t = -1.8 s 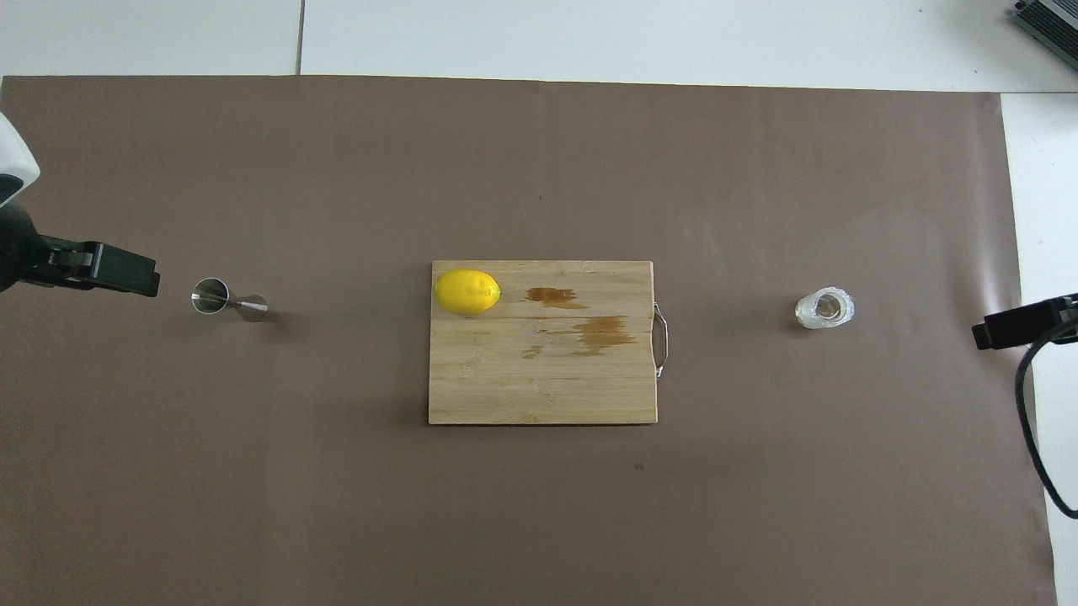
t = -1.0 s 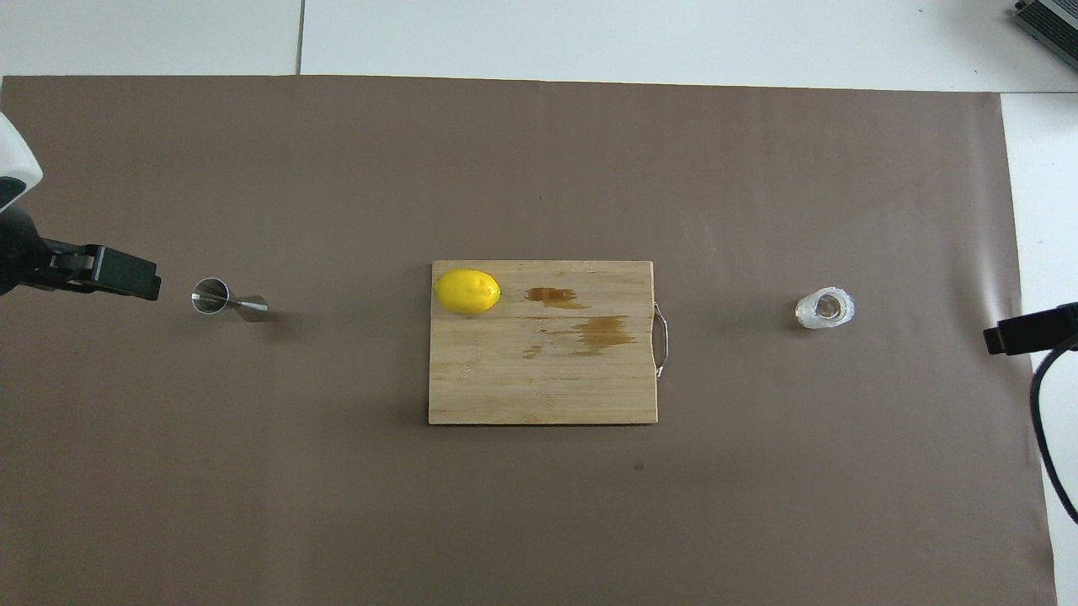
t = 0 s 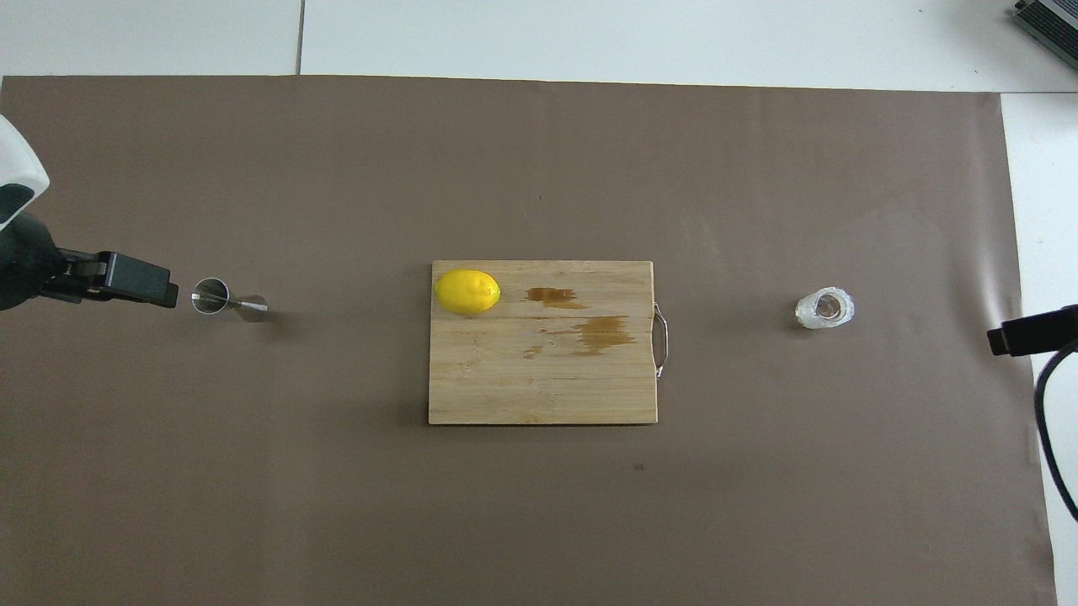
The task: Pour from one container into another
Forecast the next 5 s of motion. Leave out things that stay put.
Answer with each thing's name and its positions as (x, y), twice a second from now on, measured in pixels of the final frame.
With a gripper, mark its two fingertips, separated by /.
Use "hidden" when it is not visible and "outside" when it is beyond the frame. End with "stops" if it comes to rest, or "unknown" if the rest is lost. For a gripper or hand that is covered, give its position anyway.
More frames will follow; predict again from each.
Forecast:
robot's left gripper: (165, 293)/(74, 289) (200, 323)/(138, 362) (217, 342)/(169, 410) (213, 317)/(173, 386) (187, 265)/(163, 337) (197, 256)/(178, 325) (209, 267)/(190, 331) (218, 264)/(202, 326) stops

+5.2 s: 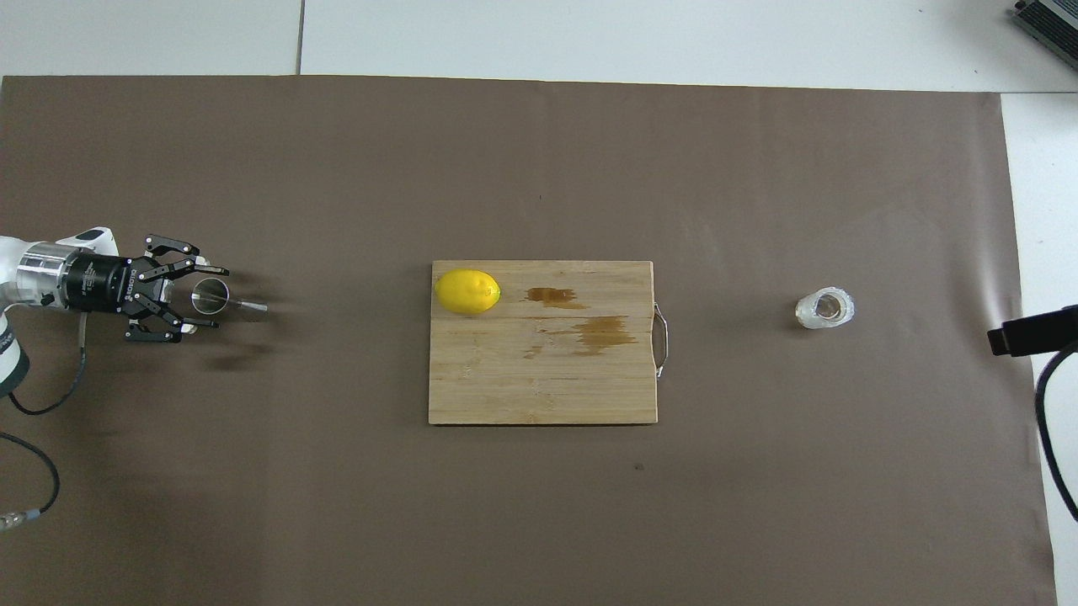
metal jigger: (227, 301) (227, 301) (227, 301) (224, 303) (236, 300) (281, 286) (367, 278) (463, 274) (545, 278) (586, 294) (597, 302)
robot's left gripper: (223, 273)/(213, 322) (225, 276)/(215, 320) (226, 279)/(217, 318) (228, 285)/(221, 313) (239, 283)/(232, 312) (285, 274)/(275, 304) (368, 261)/(355, 293) (469, 257)/(458, 289) (559, 264)/(551, 296) (599, 284)/(593, 314) (607, 290)/(601, 320)

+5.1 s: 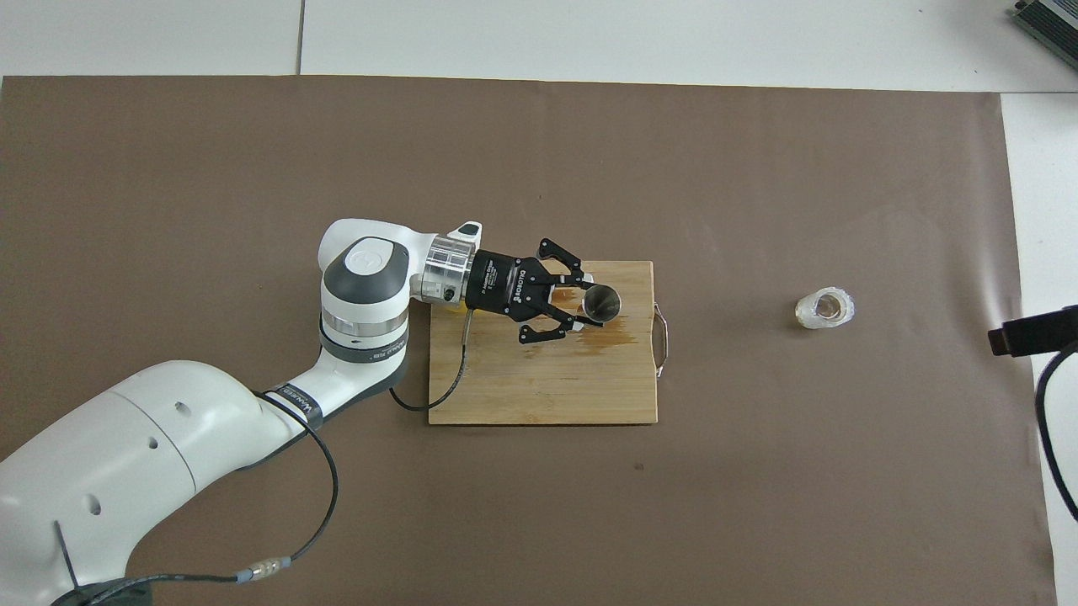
metal jigger: (600, 305) (604, 302) (625, 326) (622, 326) (618, 322) stops
robot's left gripper: (607, 289)/(601, 319) (612, 285)/(605, 315) (634, 309)/(626, 338) (629, 313)/(620, 341) (627, 306)/(619, 333) (625, 305)/(617, 332) (623, 293)/(608, 340) (609, 259)/(586, 320) (562, 236)/(528, 292) (505, 208)/(461, 258) (445, 221)/(383, 247)

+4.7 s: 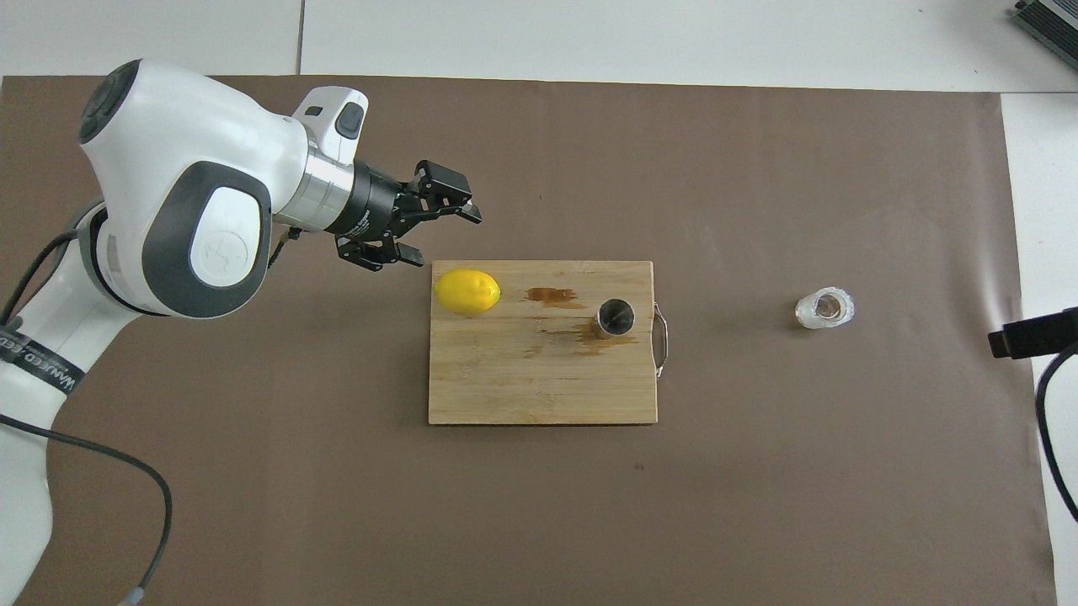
robot's left gripper: (475, 214)/(423, 255) (419, 226)/(351, 243) (346, 251)/(265, 266) (263, 282)/(172, 296) (218, 305)/(127, 304) (182, 301)/(90, 301) (163, 302)/(71, 305) (145, 295)/(53, 299) (155, 297)/(63, 300) (152, 299)/(59, 301) (144, 300)/(50, 302)
robot's right gripper: outside/(1001, 344) outside/(1026, 364) (1049, 296)/(994, 363) (1003, 303)/(979, 372) (929, 301)/(918, 361) (898, 286)/(887, 344) (843, 282)/(835, 338) (824, 278)/(816, 334) (822, 278)/(815, 333) (816, 281)/(810, 331) (809, 291)/(805, 321)

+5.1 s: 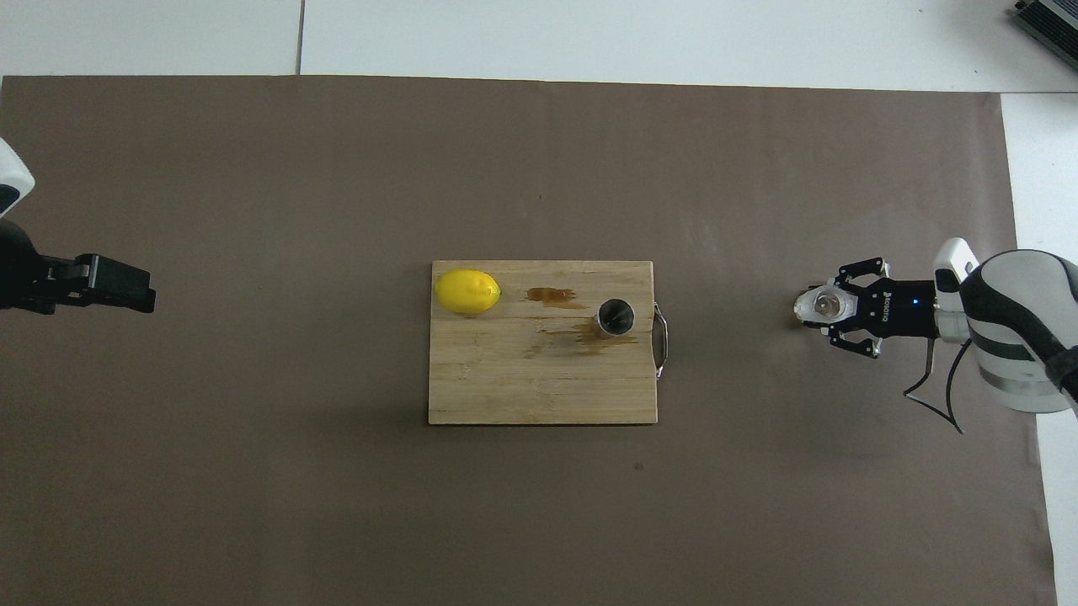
small clear glass: (824, 305) (795, 287) (746, 276) (719, 279) (686, 290) (666, 297) (649, 300) stops
robot's right gripper: (809, 291)/(805, 321) (781, 273)/(777, 304) (735, 264)/(730, 296) (701, 267)/(695, 301) (678, 279)/(673, 314) (667, 288)/(661, 323) (658, 285)/(651, 321) stops

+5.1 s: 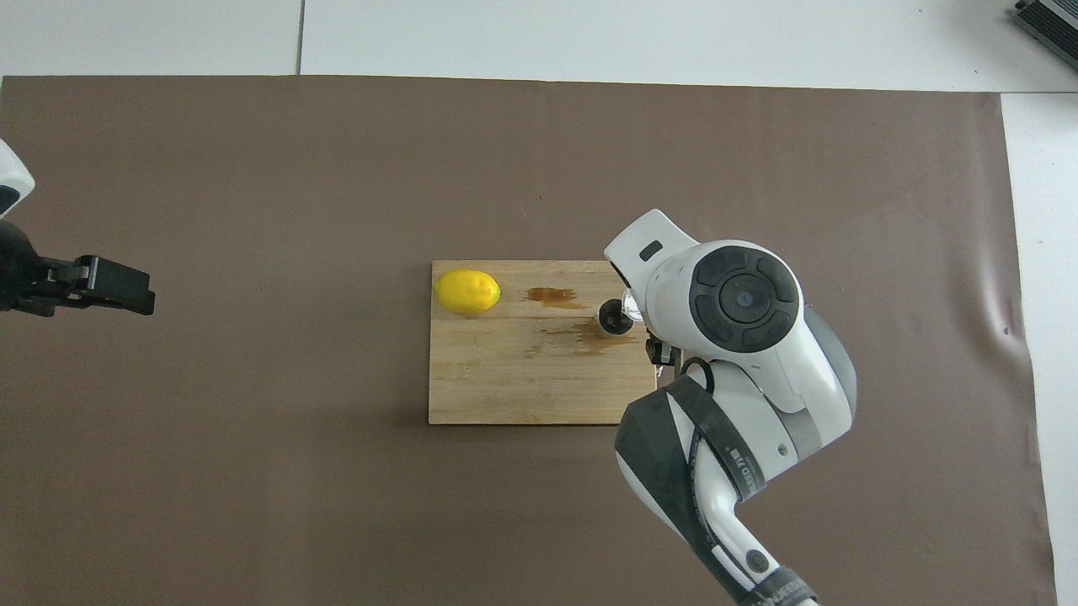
small clear glass: (642, 305) (640, 302) (648, 292) (679, 272) (733, 256) (797, 273) (824, 296) (816, 309) (805, 315) stops
robot's right gripper: (657, 281)/(654, 318) (659, 280)/(654, 317) (658, 277)/(650, 314) (682, 261)/(671, 298) (728, 243)/(718, 280) (795, 259)/(788, 294) (815, 282)/(808, 315) (806, 290)/(798, 322) (793, 299)/(787, 329) (805, 281)/(792, 337) (814, 277)/(800, 336)

